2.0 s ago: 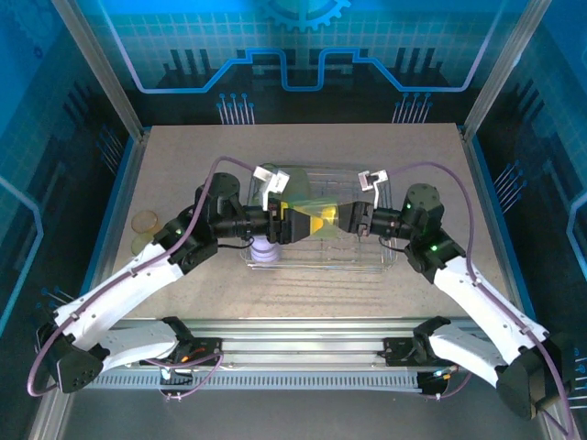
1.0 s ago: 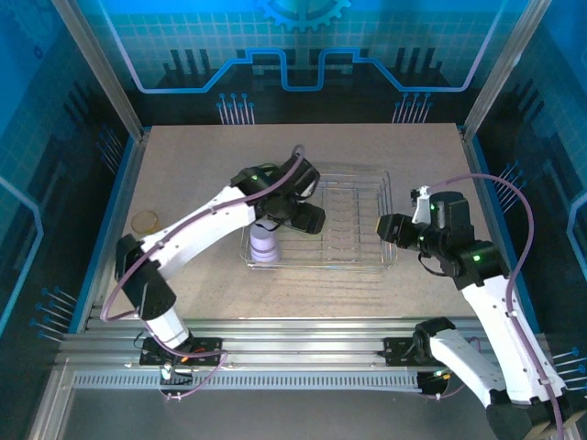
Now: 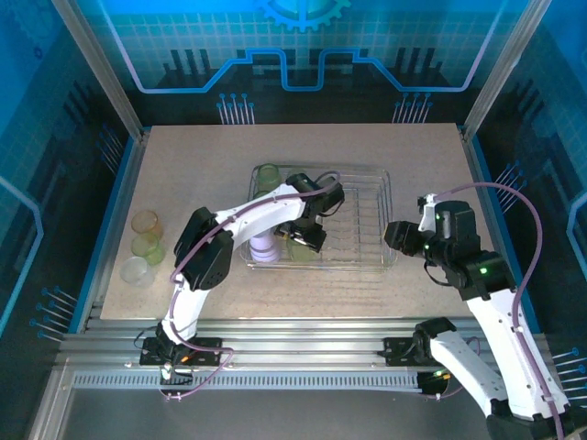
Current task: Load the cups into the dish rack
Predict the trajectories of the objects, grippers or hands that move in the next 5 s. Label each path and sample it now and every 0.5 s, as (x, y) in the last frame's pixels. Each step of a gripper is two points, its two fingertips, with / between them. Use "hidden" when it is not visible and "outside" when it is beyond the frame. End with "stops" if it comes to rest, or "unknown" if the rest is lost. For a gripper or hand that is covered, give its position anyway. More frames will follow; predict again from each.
amber translucent cup: (147, 225) (147, 225) (147, 225) hidden (147, 225) (147, 225) (147, 225) (152, 225) (161, 214) (227, 175) (289, 182)
robot's left gripper: (287, 238)/(309, 248) (285, 233)/(311, 246) (286, 216)/(316, 229) (205, 182)/(240, 189) (156, 196)/(186, 195) (149, 206)/(169, 203) (147, 219)/(164, 214) (158, 222)/(167, 220) (168, 214)/(170, 213) (213, 162)/(215, 162) (296, 183)/(296, 183)
robot's right gripper: (388, 229)/(403, 232) (391, 229)/(405, 232) (391, 228)/(406, 231) (393, 226)/(412, 226) (385, 224)/(403, 220) (384, 221)/(402, 217) (383, 216)/(402, 212) (385, 217)/(404, 213) (395, 222)/(413, 219) (391, 226)/(418, 223) (366, 203)/(377, 198)

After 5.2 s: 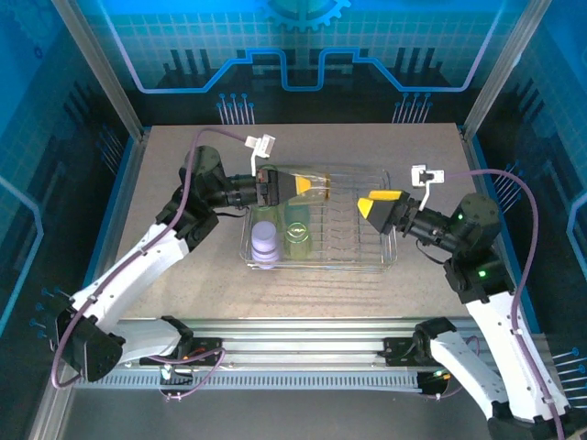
amber translucent cup: (309, 187) (322, 188) (328, 189) (346, 190) (371, 190) (373, 182) (372, 188) (371, 198) stops
robot's left gripper: (309, 184)/(310, 184) (326, 190)/(326, 190) (329, 190)/(329, 190) (307, 198)/(319, 199) (193, 219)/(227, 212) (168, 230)/(205, 220) (165, 236)/(202, 224) (164, 243)/(201, 228) (167, 249)/(202, 234) (163, 248)/(198, 233) (146, 257)/(177, 242)
robot's right gripper: (361, 200)/(370, 194) (341, 199)/(349, 194) (333, 194)/(336, 191) (345, 193)/(358, 190) (369, 193)/(388, 190) (367, 181)/(384, 175) (366, 189)/(382, 181) (363, 198)/(378, 190) (360, 201)/(379, 189) (370, 194)/(396, 185) (366, 225)/(388, 216)

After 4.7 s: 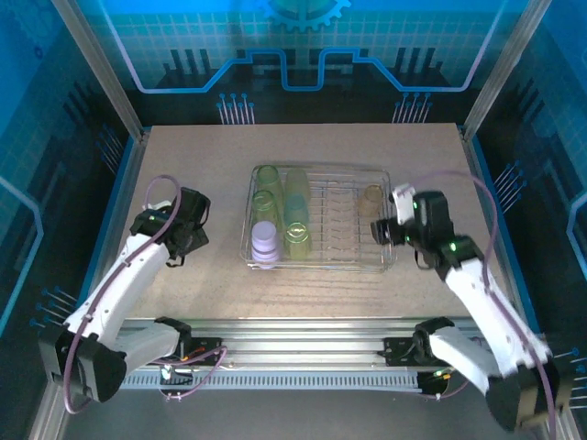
green translucent cup: hidden hidden (150, 249) (155, 246) (171, 236) (233, 203) (300, 193) (332, 191) (335, 189) (336, 190) (351, 189)
robot's left gripper: (156, 253)/(190, 238) (140, 256)/(168, 243) (147, 247)/(167, 240) (162, 239)/(167, 237) (169, 229)/(170, 229) (208, 188)/(208, 188) (307, 188)/(307, 188) (329, 183)/(329, 183) (332, 185)/(332, 185) (333, 185)/(333, 185) (315, 197)/(329, 196)
robot's right gripper: (376, 222)/(401, 215) (362, 227)/(384, 219) (365, 223)/(386, 216) (367, 224)/(388, 217) (375, 222)/(397, 216) (381, 215)/(409, 211) (375, 205)/(391, 203) (361, 200)/(369, 198) (346, 197)/(351, 196) (346, 193)/(349, 192) (357, 195)/(367, 192)

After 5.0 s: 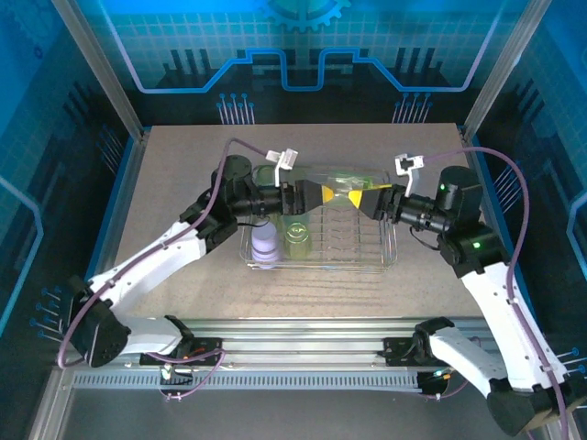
green translucent cup: (351, 189) (372, 204) (372, 209) (373, 214) (373, 217) (371, 221) stops
frosted clear cup: hidden hidden hidden hidden hidden hidden hidden hidden (138, 272) (138, 272) (148, 258)
robot's left gripper: (320, 197)/(332, 194) (230, 207)/(264, 202) (174, 225)/(211, 213) (156, 235)/(193, 219) (149, 241)/(184, 222) (146, 243)/(181, 223) (142, 246)/(177, 226) (138, 255)/(172, 234) (128, 263)/(156, 242) (127, 275)/(150, 253) (139, 270)/(154, 256)
robot's right gripper: (354, 194)/(363, 191) (373, 204)/(389, 202) (374, 211)/(391, 206) (370, 217)/(387, 210) (369, 218)/(385, 211) (368, 221)/(383, 212) (365, 223)/(381, 212) (362, 222)/(384, 208) (373, 203)/(398, 192) (375, 206)/(400, 199) (375, 208)/(400, 200)

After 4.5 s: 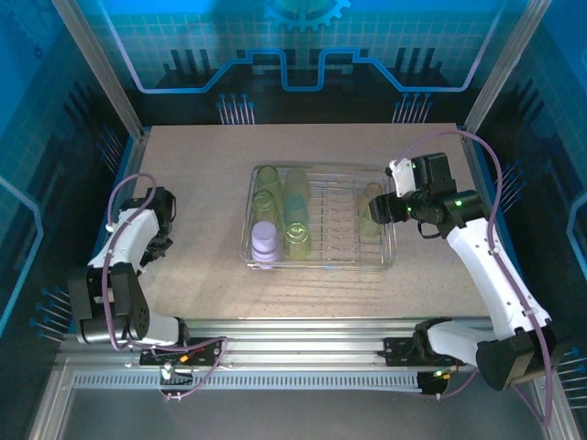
frosted clear cup: (138, 272) (149, 257) (160, 241) (184, 224) (259, 195) (299, 187) (307, 181) (308, 179) (317, 183) (344, 195) (373, 216)
robot's left gripper: (127, 275)/(149, 254) (140, 269)/(154, 256) (153, 261)/(155, 260) (178, 210)/(179, 209) (253, 184)/(254, 184) (304, 188)/(305, 188) (305, 176)/(305, 176) (308, 176)/(308, 176) (310, 177)/(308, 181) (286, 189)/(300, 191) (232, 197)/(262, 196)
robot's right gripper: (375, 207)/(399, 199) (376, 208)/(400, 201) (379, 212)/(403, 205) (386, 210)/(417, 205) (373, 194)/(395, 194) (344, 189)/(355, 183) (319, 190)/(326, 183) (313, 188)/(318, 183) (313, 188)/(319, 184) (342, 197)/(354, 190) (373, 221)/(389, 216)

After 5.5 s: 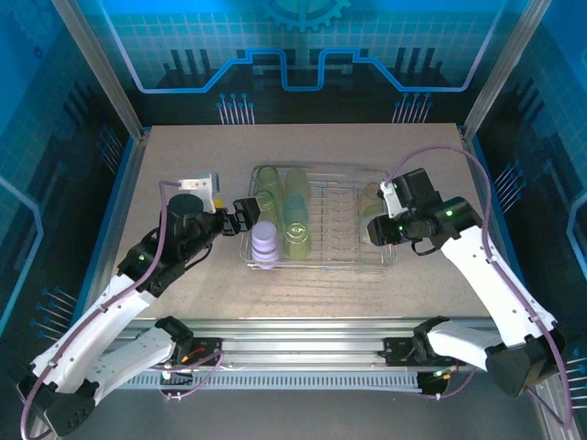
green translucent cup: (298, 241) (298, 241) (298, 241) (298, 241) (298, 241) (298, 241) (298, 241) (298, 241) (298, 234) (299, 224) (304, 207)
amber translucent cup: (371, 198) (371, 198) (371, 198) (371, 198) (371, 198) (371, 198) (371, 198) (371, 198) (368, 190) (363, 177) (366, 163)
green translucent cup: (371, 223) (371, 222) (371, 221) (371, 220) (371, 220) (371, 220) (371, 220) (371, 220) (369, 211) (366, 196) (369, 182)
frosted clear cup: (375, 230) (375, 236) (375, 242) (374, 247) (373, 247) (373, 247) (373, 247) (373, 247) (373, 237) (372, 222) (375, 206)
wire dish rack: (318, 216) (319, 216) (319, 216) (319, 215) (319, 215) (319, 215) (319, 215) (319, 215) (319, 208) (318, 198) (322, 184)
lavender cup: (265, 244) (266, 244) (266, 244) (267, 244) (267, 244) (267, 244) (267, 244) (267, 244) (268, 238) (269, 230) (275, 214)
green translucent cup: (266, 209) (266, 209) (266, 209) (266, 209) (266, 209) (266, 209) (266, 209) (266, 209) (265, 204) (264, 196) (270, 182)
green translucent cup: (270, 182) (270, 182) (270, 182) (270, 182) (270, 182) (270, 182) (270, 182) (270, 182) (267, 178) (264, 172) (269, 159)
teal translucent cup: (296, 212) (296, 212) (296, 212) (296, 212) (296, 212) (296, 212) (296, 212) (296, 212) (295, 206) (292, 197) (297, 182)
pale green frosted cup: (297, 186) (297, 186) (297, 186) (297, 186) (297, 186) (297, 186) (297, 186) (297, 186) (294, 180) (290, 172) (294, 158)
robot's left gripper: (222, 201)/(254, 200) (217, 203)/(250, 202) (215, 205)/(248, 204) (212, 207)/(246, 205) (212, 208)/(245, 207) (209, 209)/(243, 207) (208, 209)/(243, 208) (209, 210)/(243, 208) (208, 213)/(242, 211) (206, 213)/(241, 212) (211, 210)/(247, 212)
robot's right gripper: (375, 232)/(392, 228) (372, 241)/(388, 236) (370, 249)/(386, 245) (365, 247)/(385, 242) (364, 247)/(386, 241) (370, 231)/(393, 227) (391, 237)/(408, 237) (394, 241)/(401, 241) (396, 241)/(397, 241) (393, 219)/(393, 219) (396, 200)/(396, 200)

